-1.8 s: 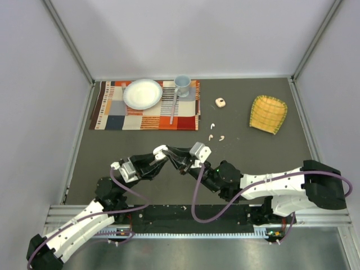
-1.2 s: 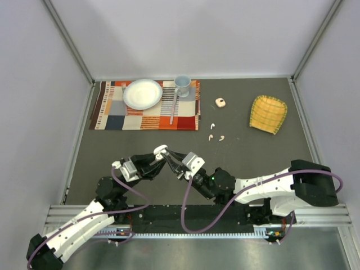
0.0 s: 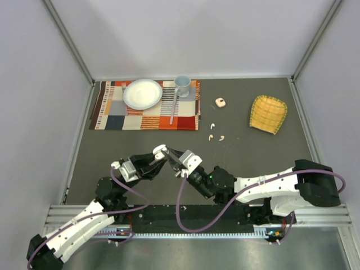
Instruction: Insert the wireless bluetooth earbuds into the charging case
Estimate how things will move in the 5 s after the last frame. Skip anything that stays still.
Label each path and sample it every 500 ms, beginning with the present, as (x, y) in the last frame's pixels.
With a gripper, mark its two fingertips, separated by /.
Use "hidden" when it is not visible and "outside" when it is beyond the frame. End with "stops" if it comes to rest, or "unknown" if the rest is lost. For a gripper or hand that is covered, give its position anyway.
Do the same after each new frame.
white charging case: (160, 152) (160, 152) (160, 151) (159, 150) (158, 149) (157, 150) (155, 150) (153, 151) stops
robot's left gripper: (165, 150)/(168, 155) (165, 150)/(168, 155) (165, 150)/(168, 155) (164, 149)/(167, 153) (163, 148)/(166, 153) (161, 148)/(165, 153) (160, 149)/(164, 153) (158, 149)/(162, 154) stops
robot's right gripper: (163, 149)/(165, 147) (163, 150)/(165, 148) (164, 151)/(165, 149) (158, 156)/(169, 144) (175, 143)/(191, 129) (197, 122)/(212, 120) (211, 127)/(228, 132) (203, 123)/(218, 130) (208, 118)/(220, 125) (208, 119)/(219, 124) (210, 124)/(217, 127)

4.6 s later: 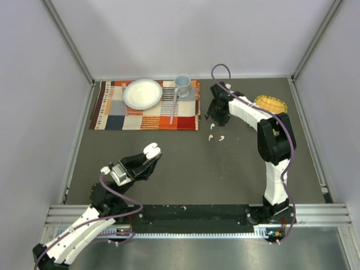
white earbud: (212, 126) (212, 126) (212, 126) (212, 126) (212, 126) (212, 127) (211, 126) (205, 122) (198, 119) (185, 130) (167, 149)
robot's right gripper: (208, 120)/(218, 125) (210, 124)/(216, 127) (211, 124)/(216, 126) (212, 123)/(216, 125) (213, 124)/(215, 125) (213, 124)/(215, 125) (213, 127)/(214, 127) (207, 122)/(208, 122) (201, 116)/(202, 116) (189, 127)/(190, 126) (169, 145)/(170, 144)

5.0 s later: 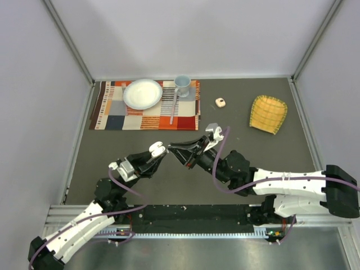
white earbud: (168, 149) (161, 151) (154, 152) stops
robot's right gripper: (169, 145)/(170, 144) (161, 147)/(163, 145) (156, 149)/(157, 147) (155, 148)/(156, 147) (154, 148)/(155, 147) (154, 149)/(155, 148) (153, 151)/(155, 149) (153, 151)/(155, 150) (153, 153)/(156, 150) (152, 155)/(158, 148) (160, 144)/(175, 132)

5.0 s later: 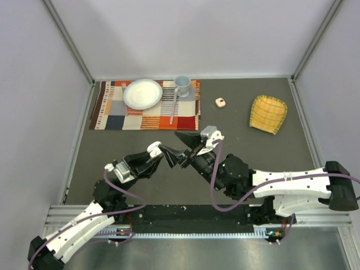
white charging case: (155, 149) (159, 152) (172, 163) (175, 165) (175, 165) (175, 164) (173, 162) (171, 160) (166, 149) (170, 146) (178, 149)
white earbud: hidden (164, 153) (176, 165) (178, 168) (179, 167) (179, 167) hidden hidden hidden hidden hidden
white earbud: (154, 154) (157, 157) (170, 167) (172, 169) (172, 168) (172, 168) hidden hidden hidden hidden hidden
robot's left gripper: (161, 147)/(164, 152) (164, 151)/(167, 156) (176, 163)/(178, 168) (179, 165)/(180, 171) (179, 164)/(180, 170) (179, 164)/(180, 169) (177, 159)/(179, 165) (176, 157)/(178, 162) (168, 148)/(172, 151) (171, 145)/(174, 145) (180, 150)/(183, 149)
robot's right gripper: (160, 144)/(174, 132) (178, 127)/(199, 121) (179, 135)/(197, 126) (174, 142)/(192, 133) (173, 141)/(190, 136) (169, 147)/(186, 142) (168, 149)/(184, 145) (172, 149)/(188, 144) (189, 142)/(207, 141) (192, 142)/(210, 142) (193, 142)/(211, 143)

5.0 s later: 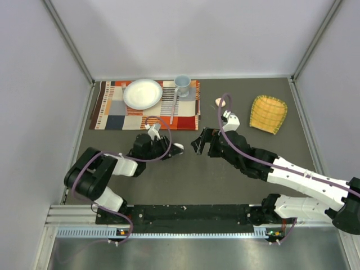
robot's left gripper: (180, 150)/(183, 149) (181, 152)/(183, 151) (176, 152)/(181, 150) (162, 148)/(169, 147) (136, 140)/(148, 138) (128, 145)/(144, 141) (131, 145)/(147, 142) stops
robot's right gripper: (193, 142)/(211, 143) (192, 143)/(210, 143) (193, 142)/(211, 143) (200, 136)/(218, 139) (216, 123)/(235, 127) (219, 114)/(236, 109) (214, 100)/(229, 95) (215, 103)/(226, 100) stops

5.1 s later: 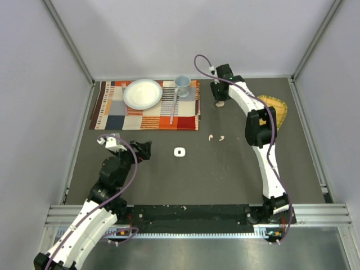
pale pink charging case: (220, 103) (220, 111) (218, 126) (217, 127) (217, 127) (217, 127) (217, 127) (205, 131) (185, 137) (176, 140) (170, 142)
robot's left gripper: (133, 144)/(149, 141) (134, 144)/(150, 141) (136, 144)/(151, 142) (135, 146)/(151, 144) (137, 147)/(153, 145) (138, 147)/(154, 145) (140, 146)/(155, 145) (140, 142)/(155, 142) (152, 141)/(165, 146) (162, 141)/(174, 149) (161, 140)/(173, 147)
robot's right gripper: (216, 103)/(223, 101) (218, 109)/(224, 109) (218, 122)/(225, 126) (214, 121)/(224, 127) (215, 123)/(223, 126) (213, 123)/(223, 126) (215, 124)/(221, 125) (207, 123)/(213, 126) (183, 131)/(187, 136) (177, 132)/(179, 137) (171, 135)/(173, 140)

